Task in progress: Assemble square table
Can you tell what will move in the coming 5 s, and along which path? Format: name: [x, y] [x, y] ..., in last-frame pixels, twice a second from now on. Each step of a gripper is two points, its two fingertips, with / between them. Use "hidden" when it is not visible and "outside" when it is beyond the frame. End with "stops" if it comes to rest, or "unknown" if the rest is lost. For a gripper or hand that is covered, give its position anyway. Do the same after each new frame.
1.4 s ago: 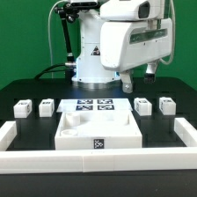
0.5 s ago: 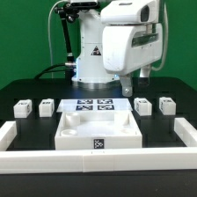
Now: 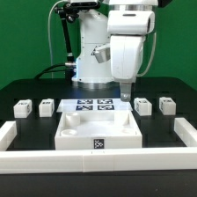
white square tabletop: [98, 131] [98, 131] [98, 131] [98, 131] [98, 131] [98, 131] [98, 131] [98, 131] [118, 133] [137, 135] [145, 135]
gripper: [126, 100]/[130, 92] [121, 105]/[119, 96] [115, 106]/[113, 97] [108, 114]/[106, 104] [104, 120]/[103, 109] [104, 121]/[103, 112] [104, 117]/[104, 116] [104, 117]/[104, 116] [120, 119]/[120, 118] [141, 123]/[141, 122] [145, 123]/[144, 121]

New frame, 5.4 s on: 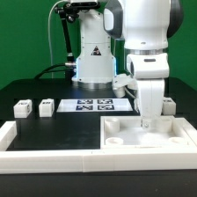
gripper: [146, 127]/[143, 118] [145, 128]/[141, 116] [134, 110]/[139, 102] [135, 108]/[143, 100] [134, 106]/[155, 101] [143, 105]/[169, 101] [153, 103]/[179, 101] [159, 102]/[185, 100] [158, 97]/[183, 95] [157, 98]/[182, 97] [157, 101]/[181, 100]

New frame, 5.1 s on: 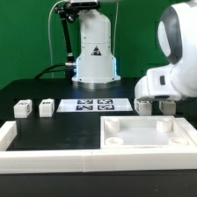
white table leg: [167, 106] [167, 106] [167, 102] [166, 99] [166, 95] [167, 89] [168, 82] [171, 77] [175, 78] [175, 82] [175, 86]
gripper: [157, 103]/[181, 102] [157, 105]/[181, 104] [161, 105]/[175, 105] [163, 105]/[173, 105] [159, 92]/[170, 92] [160, 89]/[171, 88] [160, 82]/[172, 81] [163, 80]/[175, 79] [168, 80]/[181, 78] [170, 81]/[183, 79] [167, 86]/[181, 84]

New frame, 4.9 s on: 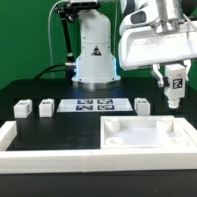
white table leg: [175, 85] [174, 87] [174, 94] [174, 101] [177, 108] [179, 114] [180, 118] [180, 121] stops
gripper: [167, 85]/[181, 83] [166, 88]/[180, 86] [165, 100]/[179, 99] [163, 103]/[178, 102] [169, 108]/[184, 107] [169, 114]/[184, 113] [170, 119]/[184, 117] [172, 121]/[186, 120] [169, 123]/[188, 121] [162, 124]/[194, 120] [161, 113]/[194, 110]

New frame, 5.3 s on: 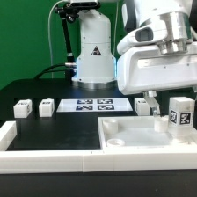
gripper: [163, 116]/[195, 111] [165, 112]/outside [169, 112]/[195, 107] [175, 111]/[190, 108] [174, 111]/[191, 108] [170, 111]/[188, 111] [170, 110]/[185, 112] [169, 110]/[181, 113] [163, 108]/[195, 113] [163, 111]/outside [163, 112]/outside

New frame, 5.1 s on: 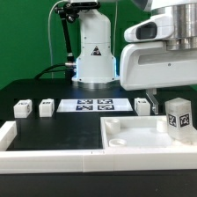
gripper: [164, 113]/outside [166, 113]/outside [175, 112]/[191, 110] [173, 112]/[191, 111] [172, 111]/[188, 112] [172, 110]/[184, 113] [176, 110]/[182, 114] [176, 109]/[185, 115] [171, 109]/[195, 115] [167, 111]/outside [164, 112]/outside

